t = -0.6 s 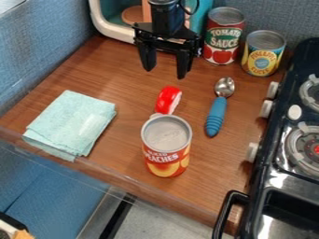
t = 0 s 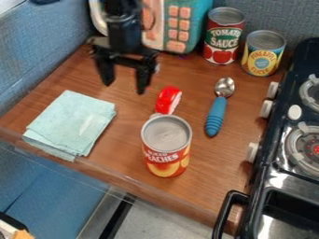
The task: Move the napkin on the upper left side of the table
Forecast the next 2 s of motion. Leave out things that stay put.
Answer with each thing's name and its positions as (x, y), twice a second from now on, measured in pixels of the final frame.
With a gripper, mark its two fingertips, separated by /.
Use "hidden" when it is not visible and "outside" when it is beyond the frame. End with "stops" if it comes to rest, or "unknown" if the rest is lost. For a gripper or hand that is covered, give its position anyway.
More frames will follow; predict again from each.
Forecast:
light teal napkin: (70, 124) (70, 124) (70, 124) (78, 114) (104, 89)
black robot gripper: (108, 85)/(141, 94) (64, 103)/(94, 115) (50, 122)/(76, 136) (62, 114)/(86, 126) (89, 88)/(112, 98)

